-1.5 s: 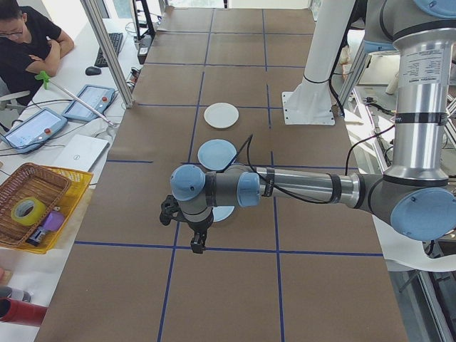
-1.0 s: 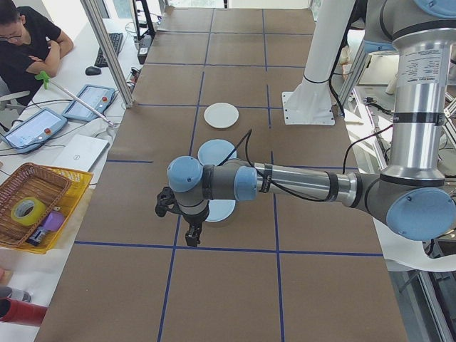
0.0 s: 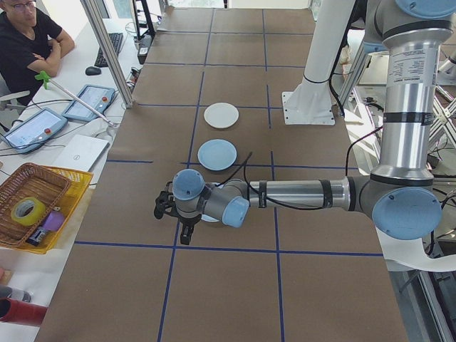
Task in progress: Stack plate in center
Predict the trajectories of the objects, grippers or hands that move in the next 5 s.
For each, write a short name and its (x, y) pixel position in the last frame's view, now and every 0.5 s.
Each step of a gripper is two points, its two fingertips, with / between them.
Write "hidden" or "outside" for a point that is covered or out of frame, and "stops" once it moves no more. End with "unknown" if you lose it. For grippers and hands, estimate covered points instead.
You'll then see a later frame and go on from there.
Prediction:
light blue plate: (214, 204) (214, 203) (214, 202) (214, 200) (215, 196) (217, 192) (217, 177) (216, 154) (214, 147) stops
black robot gripper: (185, 244)/(186, 241) (193, 239)/(195, 236) (202, 234)/(204, 230) (209, 230)/(210, 226) (208, 228)/(209, 225) (207, 227)/(208, 223) (206, 211)/(207, 207) (204, 184)/(205, 180) (205, 171)/(206, 167) (207, 167)/(208, 164) (210, 170)/(212, 167)

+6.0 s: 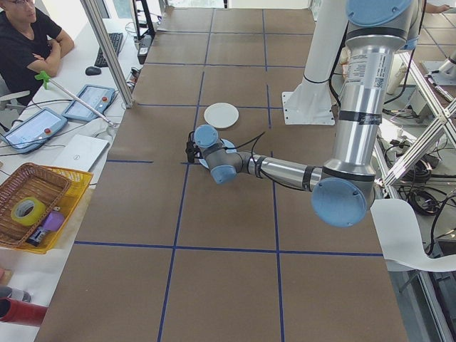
white plate: (221, 115) (221, 115) (221, 115) (221, 115) (221, 115) (221, 115) (220, 115) (218, 112) (215, 110) (213, 117) (212, 130)
black robot gripper: (207, 170)/(209, 167) (207, 158)/(208, 154) (217, 138)/(218, 135) (226, 125)/(226, 121) (225, 127)/(226, 123) (224, 129)/(225, 126) (223, 130)/(223, 127) (220, 128)/(220, 124) (216, 125)/(217, 122) (212, 132)/(213, 129) (208, 146)/(209, 143)

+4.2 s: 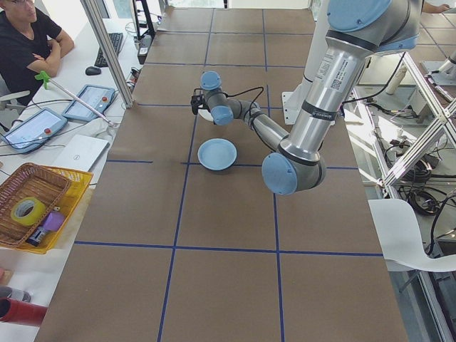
white plate: (214, 109) (213, 122) (211, 135) (213, 143) (215, 149) (217, 154) stops
black robot gripper: (215, 124)/(216, 120) (211, 138)/(212, 135) (206, 152)/(207, 149) (205, 159)/(206, 156) (204, 165)/(206, 161) (203, 170)/(204, 167) (194, 177)/(195, 174) (185, 184)/(187, 181) (182, 206)/(186, 203) (183, 235)/(188, 232) (184, 264)/(191, 261)

